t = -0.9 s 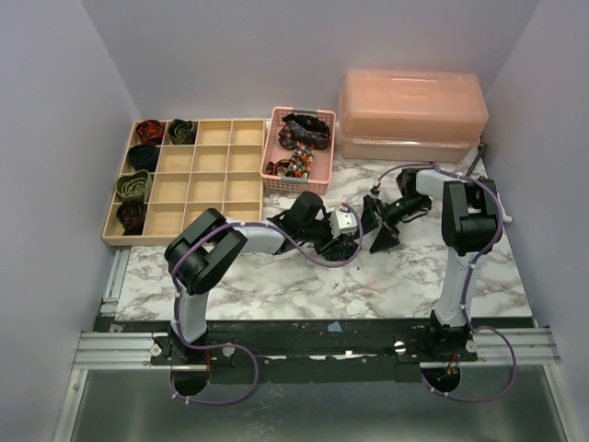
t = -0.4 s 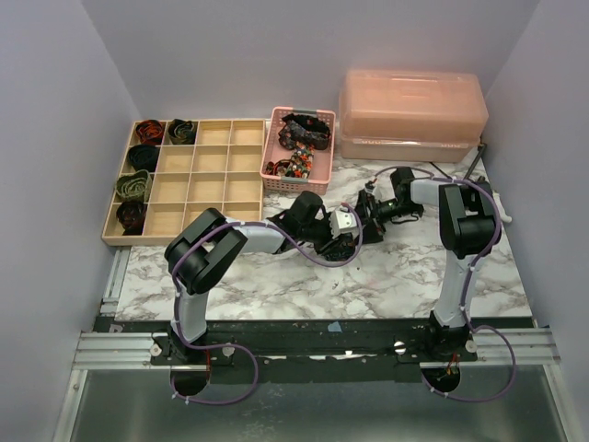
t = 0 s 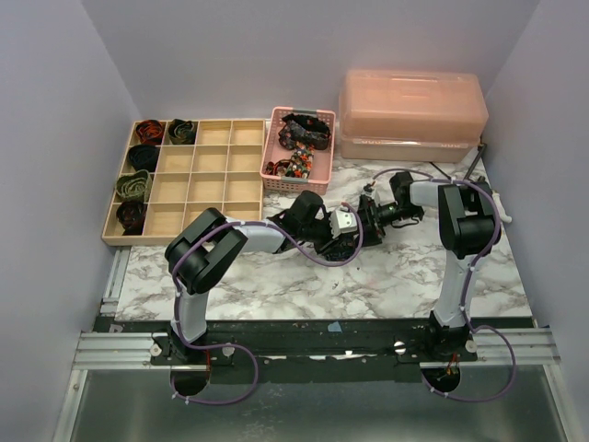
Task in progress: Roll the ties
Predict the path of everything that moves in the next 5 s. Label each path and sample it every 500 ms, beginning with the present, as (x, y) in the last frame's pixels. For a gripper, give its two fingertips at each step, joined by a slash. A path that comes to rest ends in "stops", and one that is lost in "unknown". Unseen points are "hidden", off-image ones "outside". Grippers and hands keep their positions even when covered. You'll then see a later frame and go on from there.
dark patterned rolled tie: (341, 246) (341, 245) (339, 244) (339, 242) (334, 227) (294, 201) (253, 194) (235, 208) (236, 213) (237, 216) (237, 218)
robot's left gripper: (341, 242)/(343, 251) (340, 241)/(343, 251) (333, 233)/(339, 261) (338, 249)/(340, 260) (319, 207)/(331, 237) (238, 168)/(263, 183) (192, 177)/(223, 185) (183, 191)/(213, 194) (197, 196)/(219, 197) (200, 201)/(221, 202) (204, 202)/(224, 204)
robot's right gripper: (344, 235)/(351, 246) (348, 243)/(348, 243) (347, 242)/(347, 242) (344, 243)/(344, 243) (344, 226)/(344, 226) (313, 189)/(313, 189) (263, 192)/(263, 192) (244, 207)/(244, 207) (245, 214)/(245, 214) (244, 223)/(247, 218) (243, 234)/(253, 217)

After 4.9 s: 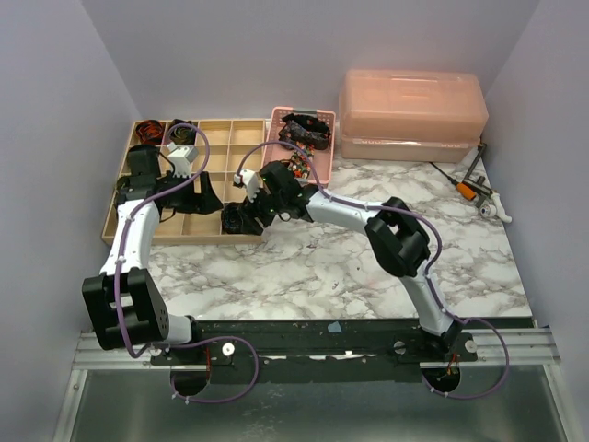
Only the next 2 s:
robot's left gripper: (202, 201)/(223, 204) (216, 200)/(230, 203) (238, 201)/(243, 202) (226, 181)/(249, 190) (194, 141)/(225, 151)
robot's right gripper: (243, 232)/(251, 218) (248, 232)/(259, 211) (272, 177)/(289, 155) (343, 158)/(367, 144) (399, 173)/(427, 169)

